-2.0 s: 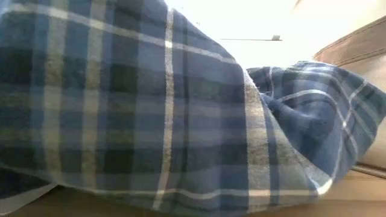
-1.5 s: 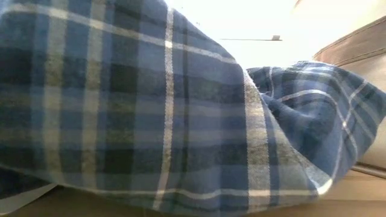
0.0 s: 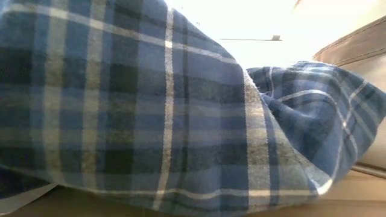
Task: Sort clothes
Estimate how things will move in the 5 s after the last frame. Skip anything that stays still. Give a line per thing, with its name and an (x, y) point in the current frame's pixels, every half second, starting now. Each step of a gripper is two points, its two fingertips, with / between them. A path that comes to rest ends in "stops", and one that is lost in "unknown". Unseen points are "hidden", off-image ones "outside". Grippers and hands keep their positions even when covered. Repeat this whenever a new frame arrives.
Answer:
right gripper: outside outside outside outside outside outside outside outside (251, 57)/(261, 64) (249, 82)/(262, 85) outside

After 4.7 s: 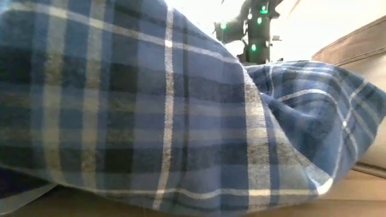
right gripper: (247, 99)/(262, 99) outside outside outside outside outside (234, 27)/(240, 24) (230, 56)/(242, 57) (228, 74)/(242, 77) outside outside

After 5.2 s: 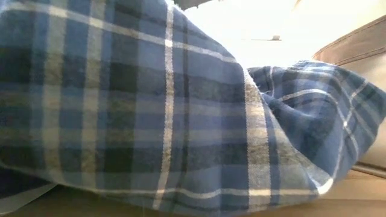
right gripper: outside (180, 10)/(191, 17) outside (198, 39)/(212, 36) (211, 92)/(228, 92) outside outside outside outside outside outside

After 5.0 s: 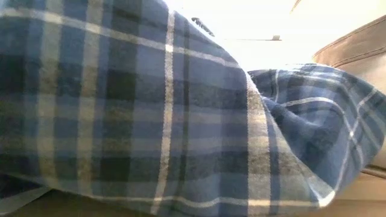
right gripper: outside outside outside outside outside outside outside (201, 7)/(218, 11) (226, 60)/(242, 61) (249, 105)/(264, 105) (256, 115)/(270, 115)

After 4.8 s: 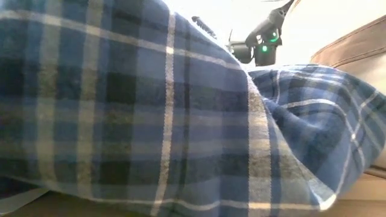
right gripper: (256, 115)/(270, 115) outside outside (268, 56)/(280, 47) outside outside outside outside outside outside outside

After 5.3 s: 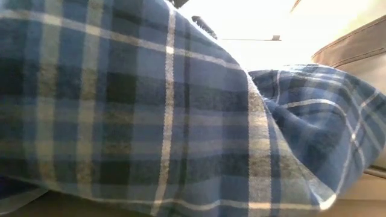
blue plaid shirt: (173, 118) (148, 110) (181, 87) (206, 86) (232, 84) (253, 83) (255, 87) stops
right gripper: outside (172, 136)/(187, 136) outside outside outside outside outside outside outside outside (241, 74)/(259, 71)

